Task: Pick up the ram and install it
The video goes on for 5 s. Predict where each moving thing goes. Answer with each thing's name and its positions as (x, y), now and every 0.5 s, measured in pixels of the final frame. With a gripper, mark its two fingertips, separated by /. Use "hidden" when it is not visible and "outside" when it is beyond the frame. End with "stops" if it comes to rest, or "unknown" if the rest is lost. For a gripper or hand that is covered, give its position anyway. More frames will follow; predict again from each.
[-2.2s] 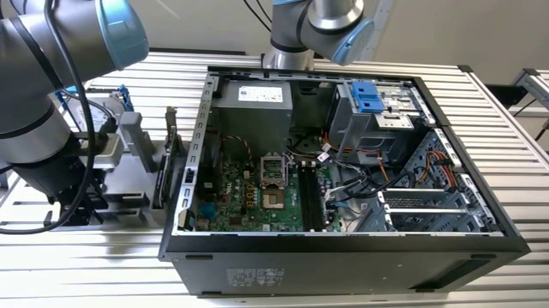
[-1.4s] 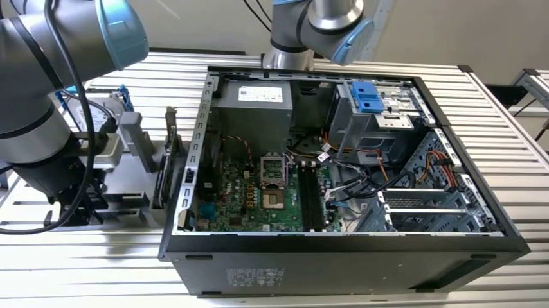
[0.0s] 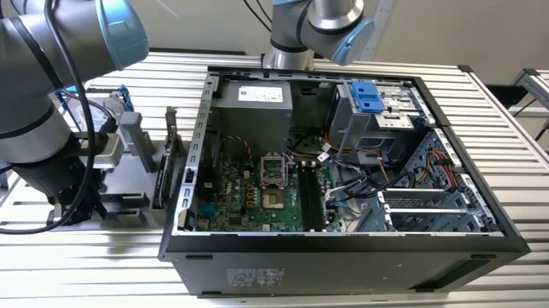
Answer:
RAM stick: (95, 212) (95, 212) (95, 212) (95, 212) (94, 211) (93, 210) (91, 208) (90, 207) (88, 205) stops
gripper: (99, 217)/(99, 217) (99, 217)/(99, 217) (99, 217)/(99, 217) (98, 217)/(98, 217) (97, 215)/(97, 215) (96, 214)/(96, 214) (95, 213)/(95, 213) (94, 211)/(94, 211) (92, 209)/(92, 209) stops

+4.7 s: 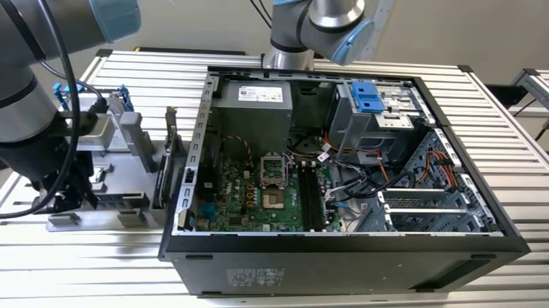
RAM stick: (87, 204) (85, 202) (84, 200) (83, 199) (81, 197) (79, 196) (78, 194) (76, 192) (75, 191) (73, 189) (72, 187)
gripper: (90, 207)/(90, 207) (89, 206)/(89, 206) (88, 204)/(88, 204) (86, 202)/(86, 202) (84, 200)/(84, 200) (82, 198)/(82, 198) (81, 196)/(81, 196) (79, 194)/(79, 194) (78, 192)/(78, 192) (76, 191)/(76, 191) (75, 189)/(75, 189)

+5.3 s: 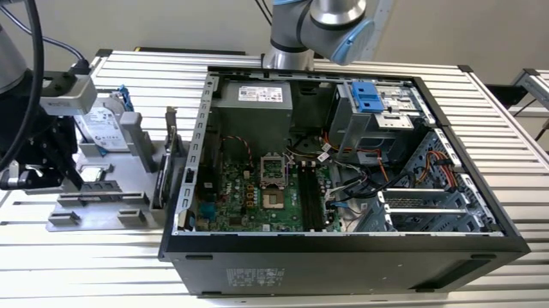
RAM stick: (70, 186) (68, 184) (67, 182) (65, 180) (63, 177) (61, 175) (59, 173) (56, 170) (54, 168) (52, 165) (50, 163)
gripper: (74, 188)/(74, 188) (72, 186)/(72, 186) (70, 183)/(70, 183) (68, 181)/(68, 181) (66, 179)/(66, 179) (64, 176)/(64, 176) (62, 174)/(62, 174) (60, 171)/(60, 171) (57, 168)/(57, 168) (55, 166)/(55, 166) (53, 164)/(53, 164)

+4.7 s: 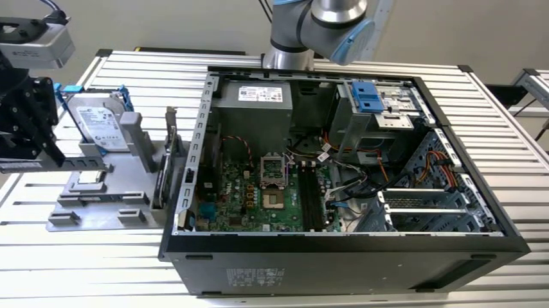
RAM stick: (51, 164) (49, 162) (47, 159) (46, 157) (44, 155) (43, 154) (41, 152) (40, 150) (38, 148) stops
gripper: (54, 165)/(54, 165) (52, 162)/(52, 162) (50, 160)/(50, 160) (48, 158)/(48, 158) (47, 156)/(47, 156) (45, 154)/(45, 154) (44, 152)/(44, 152) (42, 151)/(42, 151) (41, 149)/(41, 149) (39, 147)/(39, 147) (38, 145)/(38, 145)

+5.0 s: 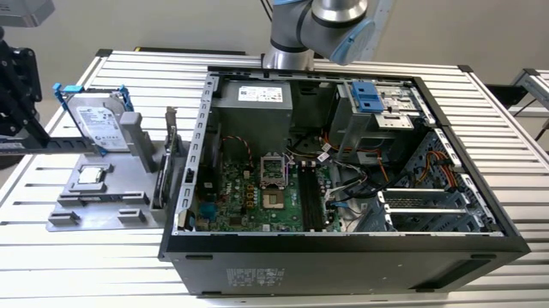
RAM stick: (35, 145) (34, 143) (32, 141) (30, 139) (28, 137) (27, 135) (25, 133) (23, 131) (22, 129) stops
gripper: (38, 145)/(38, 145) (36, 144)/(36, 144) (35, 142)/(35, 142) (33, 140)/(33, 140) (31, 138)/(31, 138) (29, 135)/(29, 135) (27, 133)/(27, 133) (26, 131)/(26, 131) (24, 129)/(24, 129) (23, 128)/(23, 128) (21, 126)/(21, 126)

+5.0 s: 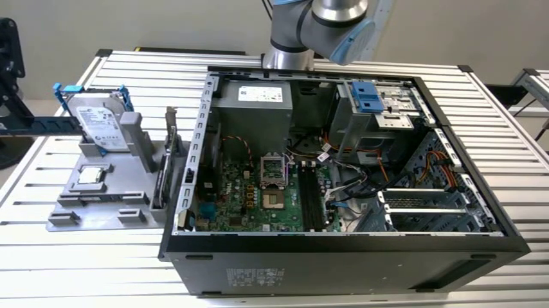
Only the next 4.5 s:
RAM stick: (20, 126) (18, 124) (16, 122) (15, 120) (13, 118) (11, 116) (9, 114) (8, 111) (6, 109) (4, 107)
gripper: (21, 126)/(21, 126) (20, 124)/(20, 124) (18, 122)/(18, 122) (16, 120)/(16, 120) (15, 118)/(15, 118) (13, 116)/(13, 116) (11, 114)/(11, 114) (9, 111)/(9, 111) (7, 109)/(7, 109) (5, 106)/(5, 106)

